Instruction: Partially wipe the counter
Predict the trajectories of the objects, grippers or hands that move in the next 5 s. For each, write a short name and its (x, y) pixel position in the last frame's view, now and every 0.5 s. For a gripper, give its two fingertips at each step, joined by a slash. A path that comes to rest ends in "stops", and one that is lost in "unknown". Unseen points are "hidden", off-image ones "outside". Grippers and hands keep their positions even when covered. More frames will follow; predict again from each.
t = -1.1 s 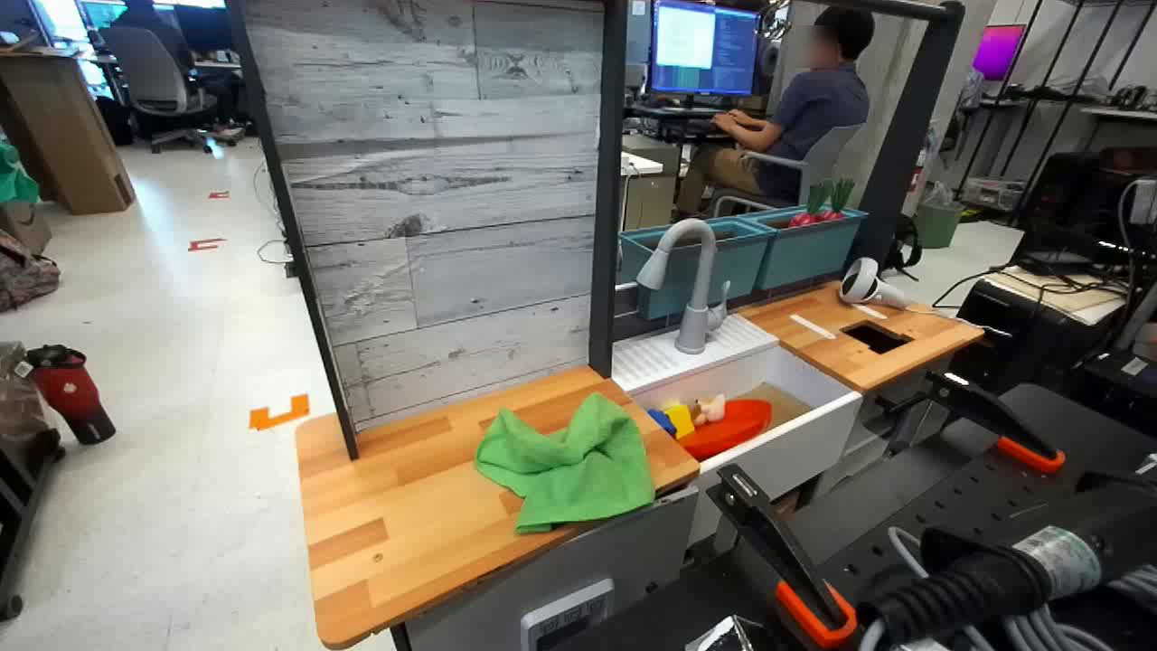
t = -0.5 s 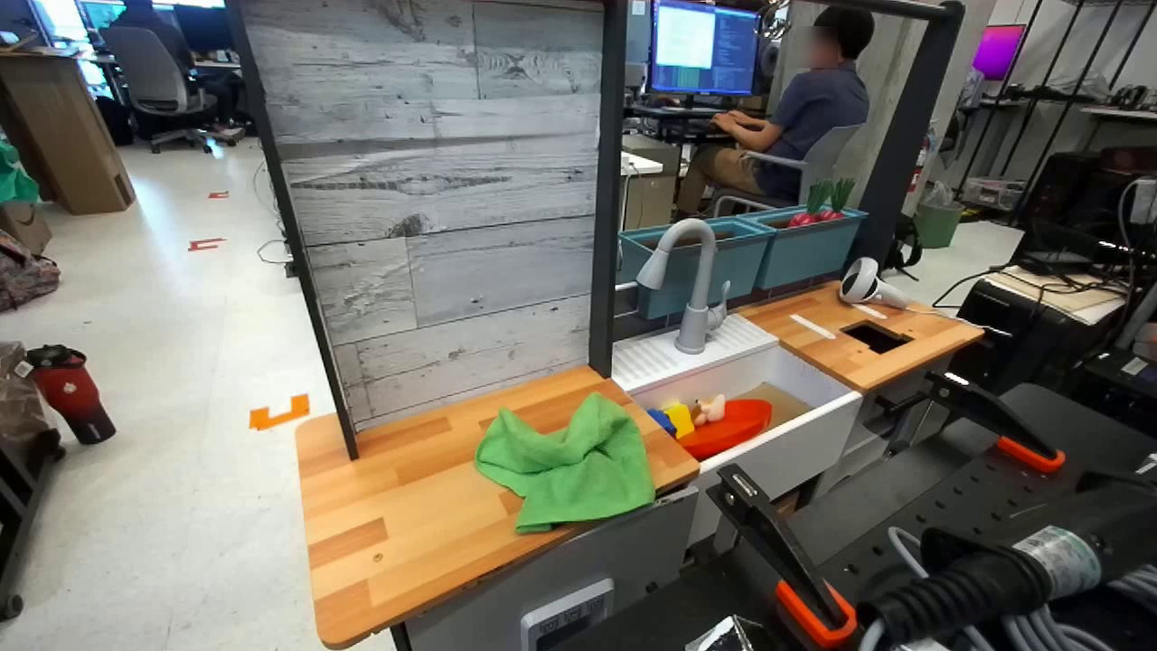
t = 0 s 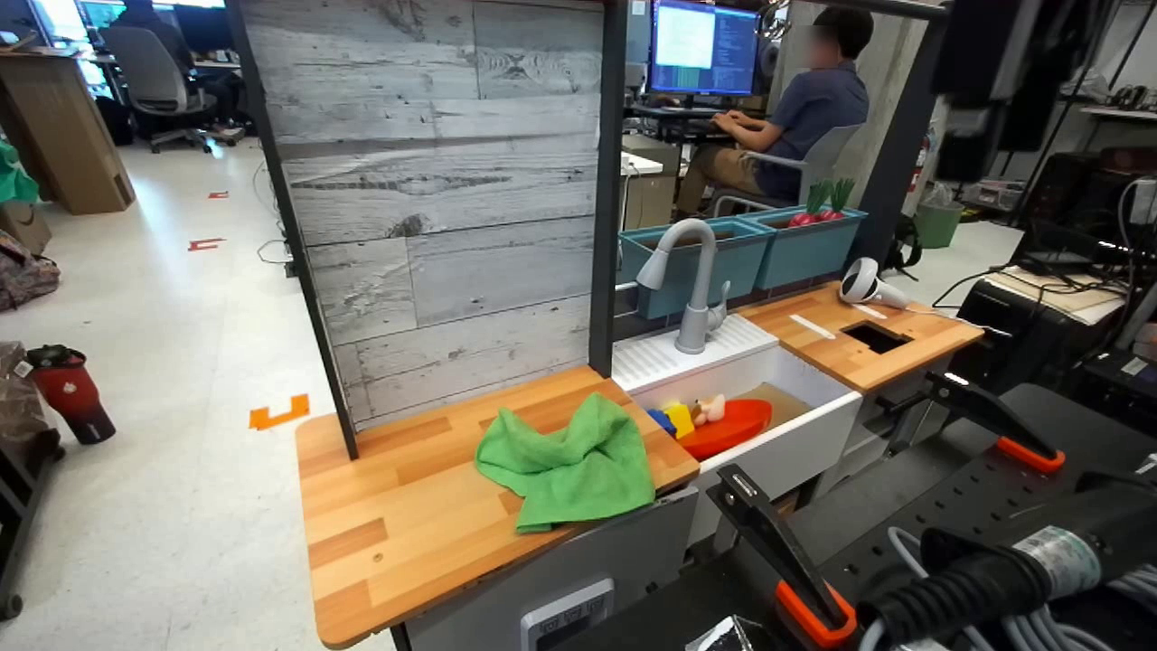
green cloth: (568, 465) (568, 465) (568, 465) (568, 465) (568, 465) (568, 465) (567, 464) (561, 460) (544, 440) (525, 419) (487, 433)
gripper: (1023, 147)/(968, 176) (820, 287)/(748, 323) (799, 296)/(728, 330) (756, 328)/(681, 357) (632, 394)/(551, 410) (620, 438)/(544, 450) (627, 465)/(554, 477) (615, 457)/(546, 466) (594, 434)/(529, 438) (575, 413)/(513, 415) (540, 434)/(475, 439)

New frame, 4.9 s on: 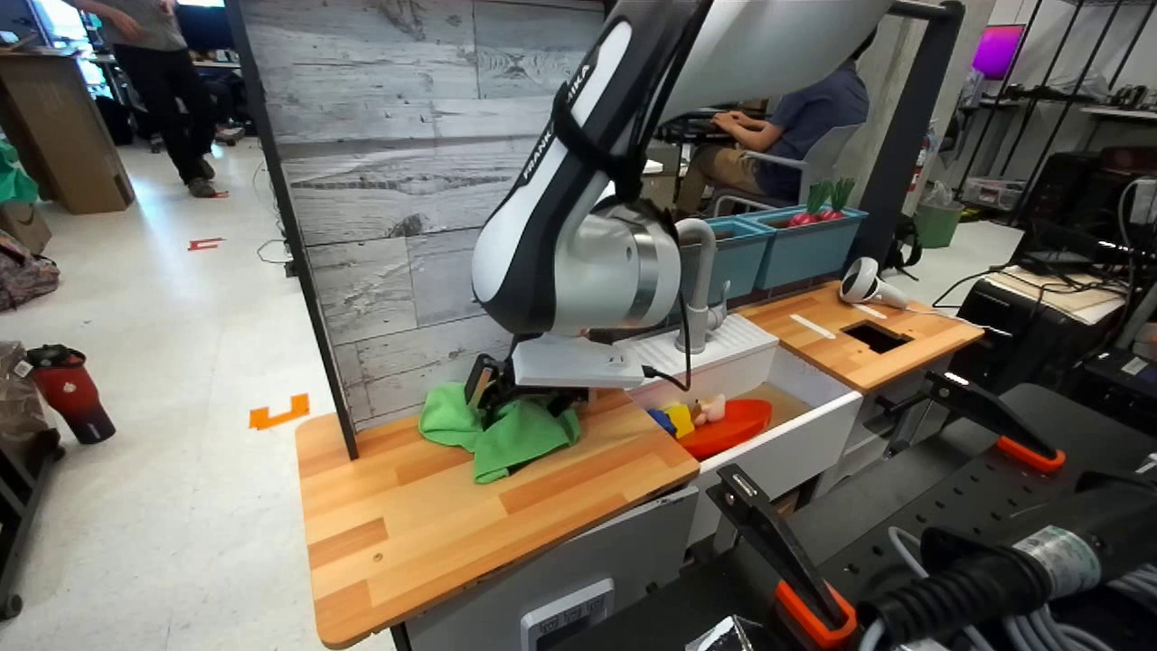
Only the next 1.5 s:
green cloth: (501, 425) (448, 456) (420, 484) (416, 497)
gripper: (552, 427)/(489, 430) (503, 449)/(433, 459) (468, 473)/(393, 491) (478, 480)/(403, 502)

